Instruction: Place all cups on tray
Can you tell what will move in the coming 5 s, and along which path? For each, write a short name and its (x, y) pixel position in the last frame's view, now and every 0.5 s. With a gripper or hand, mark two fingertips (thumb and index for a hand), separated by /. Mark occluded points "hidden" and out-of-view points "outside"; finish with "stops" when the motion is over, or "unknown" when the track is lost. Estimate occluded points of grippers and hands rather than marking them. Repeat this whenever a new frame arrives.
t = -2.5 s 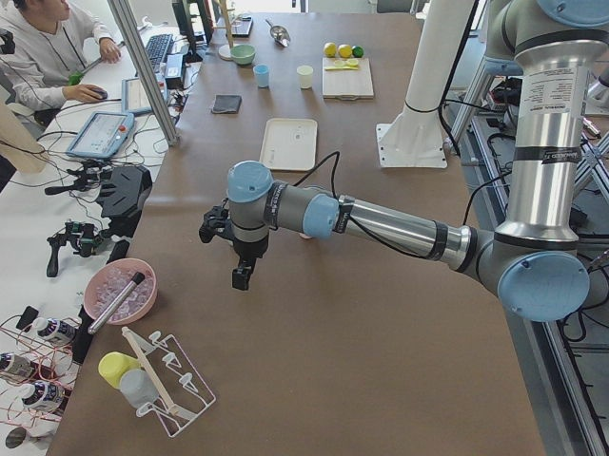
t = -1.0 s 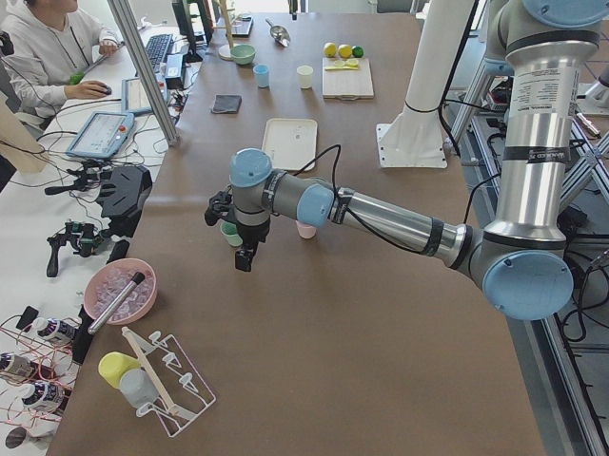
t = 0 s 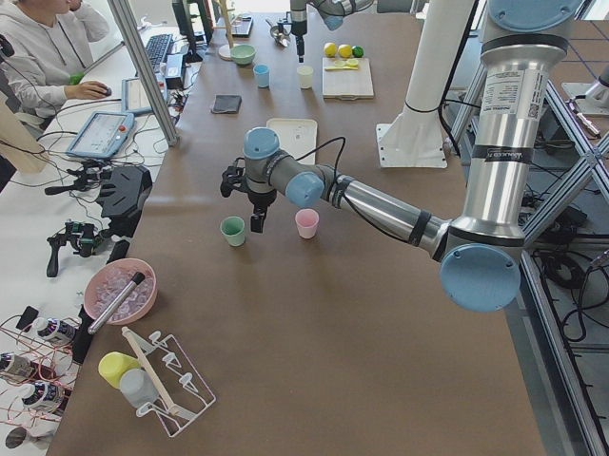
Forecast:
pink cup: (306, 223) (306, 223) (306, 223) (306, 223) (306, 223) (304, 215) (295, 189) (291, 167) (293, 149) stops
cream cup: (304, 77) (303, 78) (301, 78) (296, 83) (290, 94) (291, 104) (298, 113) (302, 118) hidden hidden hidden
hand on the right: (69, 8)/(72, 3) (104, 21)/(110, 19) (139, 35)/(149, 34) (155, 41)/(167, 40) (154, 41)/(166, 39) (153, 41)/(164, 39) (151, 42)/(161, 38) (148, 45)/(158, 42) (146, 52)/(155, 50) (147, 50)/(157, 48) (149, 46)/(160, 43)
robot's left gripper: (259, 232)/(267, 208) (259, 229)/(266, 205) (268, 232)/(273, 208) (285, 233)/(291, 212) (299, 236)/(304, 218) (305, 232)/(307, 225) (303, 210)/(303, 210) (289, 169)/(289, 168) (293, 151)/(293, 151) (296, 153)/(296, 153) (296, 154)/(297, 147)
robot's right gripper: (300, 63)/(298, 56) (304, 71)/(302, 65) (303, 72)/(303, 72) (294, 77)/(294, 77) (288, 87)/(288, 87) (293, 103)/(293, 103) (300, 111)/(300, 110) (300, 111)/(301, 109) (285, 90)/(287, 83) (266, 71)/(266, 63) (260, 64)/(261, 56)

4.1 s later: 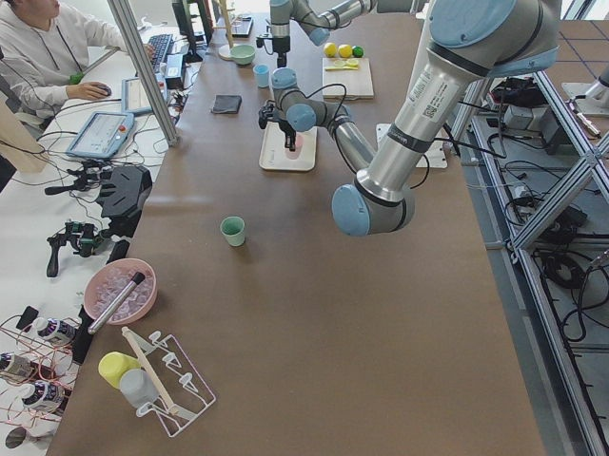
green cup: (233, 231) (233, 231) (233, 231) (233, 231) (233, 231) (233, 231) (233, 231) (233, 231) (233, 231) (245, 191) (261, 144)
blue cup: (262, 76) (262, 76) (262, 76) (262, 76) hidden hidden (270, 106) (281, 121) (280, 125) hidden hidden
hand on the right: (146, 53)/(154, 52) (148, 49)/(157, 47) (150, 45)/(160, 42) stops
robot's left gripper: (293, 151)/(293, 151) (297, 154)/(297, 153) (295, 155)/(297, 144) (292, 156)/(294, 139) (266, 167)/(271, 150) (236, 206)/(248, 188) (215, 246)/(230, 227) (217, 248)/(229, 228) (233, 246)/(242, 229) (237, 217)/(237, 216) (261, 161)/(261, 160)
robot's right gripper: (280, 84)/(282, 77) (263, 68)/(264, 60) (261, 65)/(262, 57) (264, 74)/(265, 67) (264, 76)/(265, 74) (260, 81)/(260, 81) (276, 109)/(276, 108) (285, 120)/(285, 119) (282, 116)/(283, 113) (276, 102)/(280, 94) (274, 83)/(278, 76)

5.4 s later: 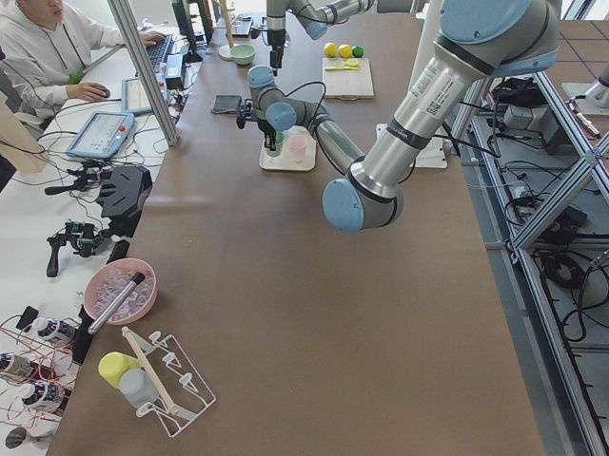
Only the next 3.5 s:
hand on the right: (152, 45)/(164, 39) (152, 45)/(164, 39) (152, 45)/(164, 39) (152, 44)/(164, 38) (149, 44)/(160, 39) (128, 44)/(137, 43) (107, 44)/(114, 48) (94, 45)/(100, 50)
robot's left gripper: (278, 151)/(278, 150) (276, 153)/(276, 152) (266, 155)/(268, 146) (238, 191)/(249, 171) (227, 253)/(244, 227) (239, 280)/(256, 252) (247, 291)/(263, 262) (248, 289)/(264, 261)
robot's right gripper: (275, 78)/(279, 70) (277, 77)/(280, 69) (275, 68)/(279, 60) (279, 40)/(279, 33) (288, 22)/(287, 14) (291, 18)/(290, 9) stops

